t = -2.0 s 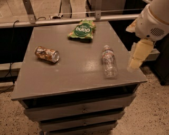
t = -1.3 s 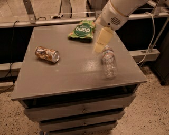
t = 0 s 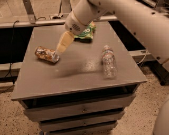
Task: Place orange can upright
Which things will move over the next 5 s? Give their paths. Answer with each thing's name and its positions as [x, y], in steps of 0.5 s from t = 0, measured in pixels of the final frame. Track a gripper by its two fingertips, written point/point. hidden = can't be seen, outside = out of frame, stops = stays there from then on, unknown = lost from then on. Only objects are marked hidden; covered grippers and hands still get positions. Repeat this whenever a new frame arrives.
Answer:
orange can: [47, 55] [47, 55] [47, 55] [47, 55] [47, 55] [47, 55] [47, 55] [47, 54] [46, 50] [44, 48] [41, 46]
robot gripper: [57, 55]/[64, 26] [44, 58]/[52, 32] [38, 60]/[47, 35] [36, 62]/[45, 37] [36, 63]/[44, 39] [34, 64]/[42, 40] [36, 63]/[42, 45] [38, 61]/[43, 48] [37, 55]/[41, 43] [33, 51]/[37, 40] [29, 47]/[33, 36]

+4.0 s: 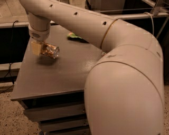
orange can: [46, 50] [44, 48] [41, 46] [43, 44] [44, 45] [43, 46] [43, 47] [39, 49] [35, 50] [32, 52] [30, 54]
robot gripper: [37, 55]/[41, 43] [33, 51]/[37, 40] [29, 47]/[33, 36] [30, 44]/[34, 33] [31, 44]/[35, 33] [30, 45]/[35, 33] [30, 46]/[36, 34] [26, 47]/[32, 35] [23, 49]/[29, 36] [20, 50]/[26, 38] [18, 52]/[25, 40]

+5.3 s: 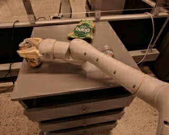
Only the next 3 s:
robot gripper: [18, 52]/[25, 40] [18, 52]/[25, 40] [18, 52]/[25, 40] [19, 59]/[33, 38] [22, 62]/[39, 36] [32, 61]/[48, 32] [52, 52]/[62, 26]

